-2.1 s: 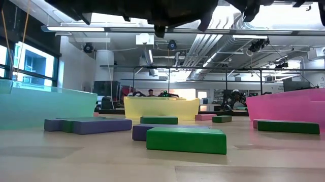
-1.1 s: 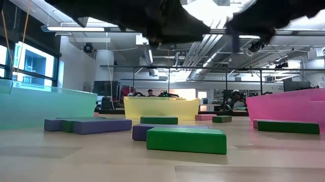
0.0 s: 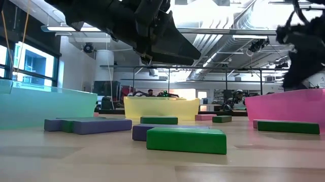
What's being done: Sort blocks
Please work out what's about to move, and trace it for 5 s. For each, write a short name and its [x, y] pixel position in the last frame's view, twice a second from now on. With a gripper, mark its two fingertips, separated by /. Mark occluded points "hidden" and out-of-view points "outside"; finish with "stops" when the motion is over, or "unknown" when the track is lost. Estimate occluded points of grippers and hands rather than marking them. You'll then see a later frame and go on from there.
pink block: [278, 125] [278, 125] [278, 125] [278, 125] [278, 125] [278, 125] hidden [227, 94] hidden hidden hidden
robot's left gripper: [193, 62]/[198, 56] [192, 63]/[198, 57] [192, 63]/[198, 57] [192, 63]/[198, 57] [180, 39]/[183, 31] [169, 52]/[172, 46] [156, 59]/[158, 57] [154, 57]/[157, 55] [168, 8]/outside outside outside
robot's right gripper: [285, 87]/[287, 88] [306, 115]/[309, 115] [274, 80]/[279, 83] [242, 7]/[236, 22] [249, 93]/[248, 92] [252, 122]/[253, 118] [255, 127]/[255, 124] [222, 109]/[223, 109] outside outside outside

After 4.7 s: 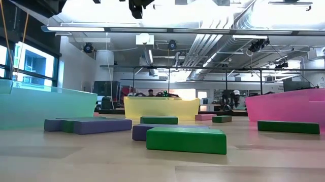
pink block: hidden hidden hidden hidden [165, 17] [81, 56] hidden hidden hidden hidden hidden
robot's left gripper: outside outside outside outside outside [87, 56]/[90, 55] [40, 104]/[44, 105] [38, 105]/[45, 107] [71, 71]/[78, 69] [141, 11]/outside [176, 6]/outside
robot's right gripper: outside outside outside outside outside outside outside outside outside outside [215, 27]/[212, 31]

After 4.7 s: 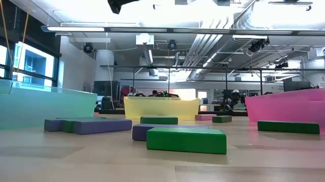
green block: [288, 127] [292, 125] [295, 124] [296, 124] [297, 127] [217, 86] [173, 74] [172, 98] hidden hidden hidden
robot's left gripper: outside [183, 15]/outside [182, 18]/[188, 2] [182, 20]/[187, 4] [181, 20]/[187, 5] [181, 20]/[187, 4] outside outside outside outside [108, 62]/[116, 59]
robot's right gripper: outside [213, 49]/[209, 54] [265, 122]/[256, 120] [275, 143]/[267, 138] [281, 143]/[277, 141] [195, 87]/[195, 86] [159, 58]/[161, 59] [165, 94]/[167, 95] [173, 106]/[177, 107] [169, 63]/[174, 66] [199, 41]/[196, 49]

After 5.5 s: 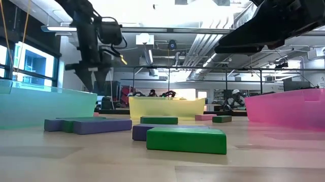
pink block: [93, 115] [96, 115] [98, 115] [103, 115] [110, 115] [111, 115] [107, 115] [104, 115] [102, 114] [100, 106] [90, 67]
robot's left gripper: [92, 91]/[102, 91] [87, 110]/[99, 111] [91, 113]/[102, 113] [107, 111]/[112, 111] [113, 99]/[112, 100] [113, 111]/[109, 115] [109, 112]/[106, 115] [110, 102]/[107, 104] [107, 115]/[103, 118] [101, 107]/[100, 108] [103, 62]/[104, 63]

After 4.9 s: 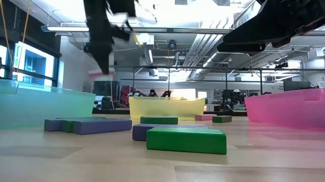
pink block: [102, 73] [46, 43] hidden hidden hidden hidden hidden hidden hidden hidden hidden
robot's left gripper: [107, 71]/[107, 72] [56, 44]/[58, 43] [20, 94]/[23, 94] [26, 92]/[33, 92] [86, 48]/[90, 36] outside [144, 29]/[146, 14] outside outside outside outside
robot's right gripper: [223, 42]/[218, 50] [223, 42]/[218, 49] [223, 42]/[218, 49] [222, 39]/[217, 47] [222, 39]/[217, 47] [222, 39]/[217, 47] [220, 37]/[216, 45] [218, 38]/[214, 47] [216, 40]/[213, 48] stops

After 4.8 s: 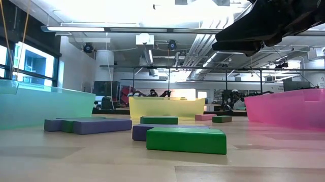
purple block: hidden [6, 124] [91, 68] [178, 11] [182, 4] [214, 17] [278, 77] hidden hidden hidden hidden
robot's left gripper: outside outside [147, 30]/[147, 27] [188, 6]/[190, 2] [189, 2]/outside [187, 16]/[192, 7] stops
robot's right gripper: [216, 40]/[213, 48] [216, 40]/[213, 48] outside/[211, 12] outside/[182, 7] outside outside/[221, 3] [279, 79]/[281, 79] [306, 99]/[308, 98] [293, 99]/[295, 98] [280, 96]/[283, 94] [263, 65]/[264, 67]

